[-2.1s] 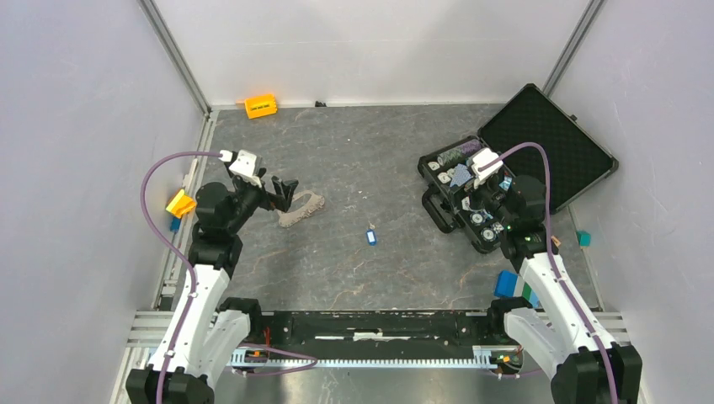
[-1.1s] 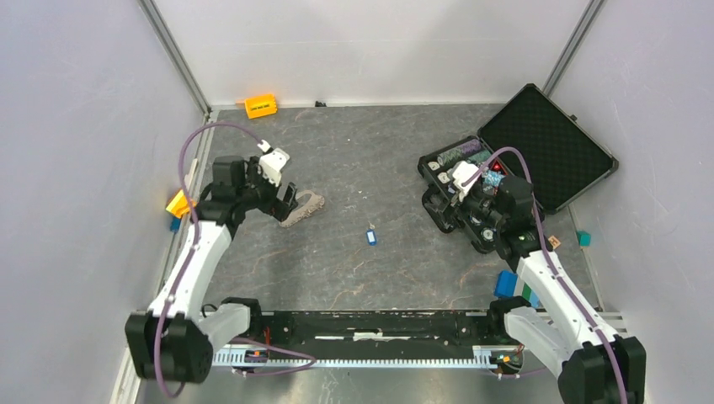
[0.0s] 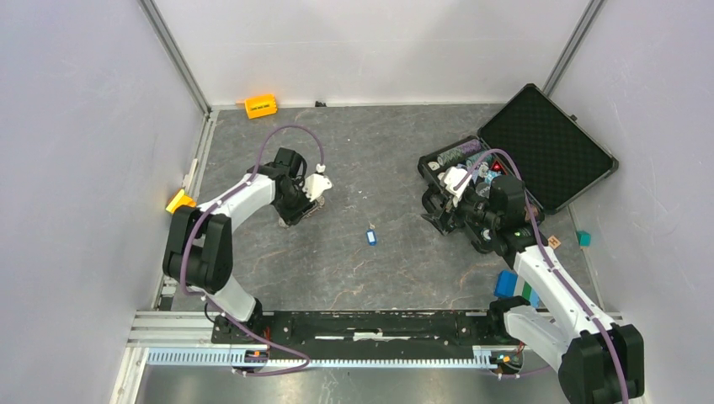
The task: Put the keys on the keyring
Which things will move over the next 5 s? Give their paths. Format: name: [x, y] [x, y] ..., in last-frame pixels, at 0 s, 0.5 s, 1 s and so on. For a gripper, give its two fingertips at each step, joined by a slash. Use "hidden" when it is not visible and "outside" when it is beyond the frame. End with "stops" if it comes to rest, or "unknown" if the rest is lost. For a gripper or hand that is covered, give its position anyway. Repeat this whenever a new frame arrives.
flat metal keyring plate: [301, 209] [301, 209] [301, 209] [301, 209] hidden hidden [334, 222] [353, 247] stops
robot's left gripper: [290, 213]/[296, 223] [282, 217]/[287, 232] [282, 218]/[281, 230] [285, 221]/[283, 228] [282, 227]/[282, 227] [298, 217]/[298, 217] [335, 210]/[335, 210] [354, 223]/[354, 223] stops
robot's right gripper: [422, 214]/[439, 186] [423, 216]/[438, 188] [423, 217]/[438, 188] [423, 217]/[439, 189] [423, 217]/[439, 190] [422, 217]/[438, 190] [400, 219]/[408, 190] [363, 221]/[362, 209] [358, 225]/[357, 220] stops

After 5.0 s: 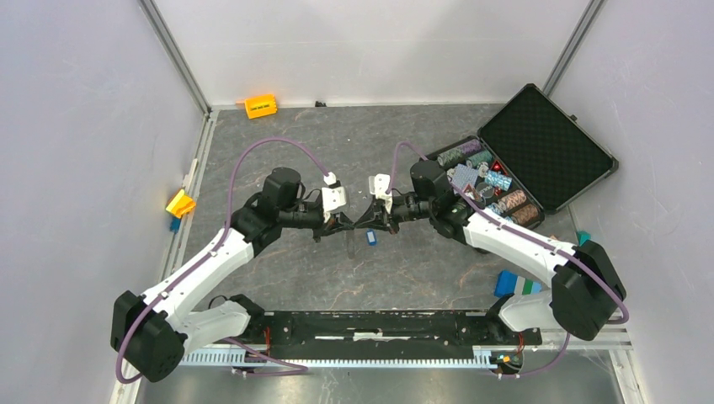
flat metal keyring plate: [350, 242] [341, 273] [308, 286] [308, 286] [308, 286] [312, 276] [319, 250] stops
robot's left gripper: [355, 227]/[355, 227] [355, 226]/[355, 228] [323, 237]/[325, 262] [310, 245]/[310, 263] [312, 253]/[312, 257] [321, 243]/[321, 243] [336, 217]/[337, 219] [306, 204]/[321, 229] [292, 241]/[293, 264] [296, 244]/[291, 263] [296, 249]/[293, 258]
robot's right gripper: [355, 225]/[355, 225] [356, 221]/[356, 221] [377, 236]/[378, 220] [386, 243]/[386, 227] stops

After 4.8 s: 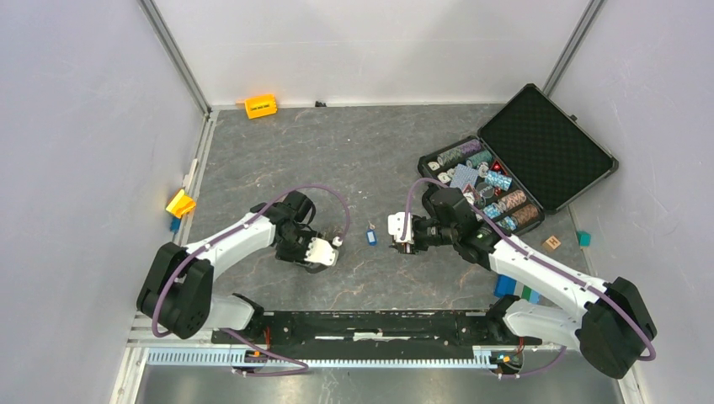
flat metal keyring plate: [320, 253] [320, 253] [320, 253] hidden [364, 237] [351, 253] [356, 247] [356, 247] [358, 246] [362, 241] [355, 226]
robot's left gripper: [297, 247]/[293, 259] [296, 253]/[293, 261] [294, 259]/[294, 259] [322, 241]/[322, 241] [354, 223]/[354, 223] [360, 231]/[360, 231] [361, 231]/[361, 231] [361, 231]/[361, 231] [361, 231]/[361, 231] [360, 229]/[360, 235] [357, 225]/[358, 235]
robot's right gripper: [389, 245]/[389, 230] [390, 246]/[389, 231] [390, 248]/[389, 232] [383, 244]/[382, 228] [367, 237]/[365, 225] [364, 232]/[363, 223] [362, 229]/[361, 223] [361, 229]/[361, 226] [361, 226]/[361, 226] [362, 223]/[362, 223] [366, 221]/[366, 221]

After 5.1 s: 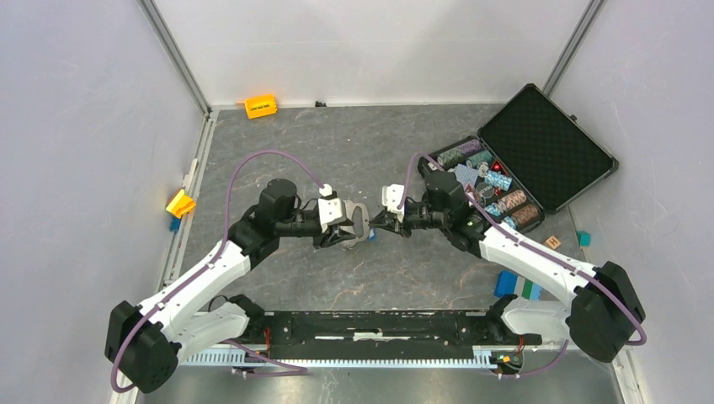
flat metal keyring plate: [354, 223] [348, 222] [348, 222] [348, 222] [348, 222] [348, 222] [348, 222] [349, 222] [350, 222] [360, 204] [368, 225]
robot's left gripper: [354, 224]/[356, 236] [333, 198]/[344, 215] [326, 189]/[336, 196] [330, 200]/[337, 204] [332, 200]/[336, 201] [335, 201]/[337, 202] [335, 199]/[339, 200] [337, 200]/[337, 200] [338, 199]/[338, 199] [345, 189]/[345, 189] [357, 212]/[357, 212]
robot's right gripper: [369, 223]/[369, 223] [379, 227]/[381, 213] [389, 232]/[391, 218] [390, 232]/[392, 218] [391, 232]/[393, 218] [391, 233]/[393, 220] [391, 233]/[393, 220] [392, 235]/[393, 222] [391, 236]/[393, 223] [379, 226]/[381, 205] [371, 227]/[371, 213]

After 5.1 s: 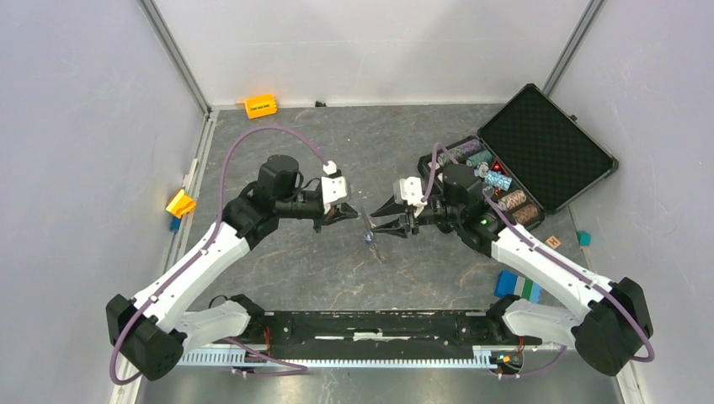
robot's left gripper: [357, 214]/[357, 214] [363, 223]/[363, 223] [366, 223]/[366, 223] [364, 222]/[364, 222] [364, 218]/[364, 218] [364, 215]/[364, 215] [365, 217]/[365, 217] [366, 218]/[366, 218] [366, 218]/[366, 218] [358, 207]/[363, 232] [368, 225]/[368, 237]

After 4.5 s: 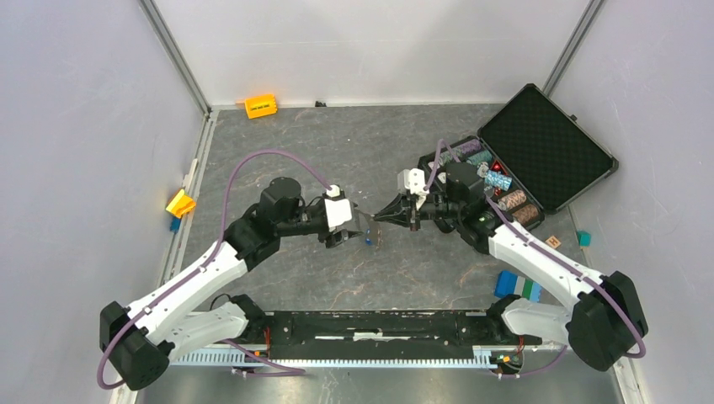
flat metal keyring plate: [368, 228] [370, 233] [373, 238] [373, 235] [370, 224] [368, 214] [374, 217] [378, 217] [382, 215] [383, 210] [384, 206]
robot's left gripper: [358, 207]/[362, 232] [368, 225]/[368, 237] [373, 222]/[373, 232] [376, 224]/[376, 225] [379, 215]/[379, 215] [375, 200]/[375, 200] stops
robot's right gripper: [374, 217]/[374, 217] [377, 218]/[377, 218] [377, 222]/[377, 222] [378, 222]/[378, 222] [381, 216]/[381, 216] [383, 219]/[386, 201] [381, 217]/[384, 203] [383, 206]/[383, 206] [386, 205]/[386, 205] [389, 206]/[389, 206] [392, 202]/[392, 202]

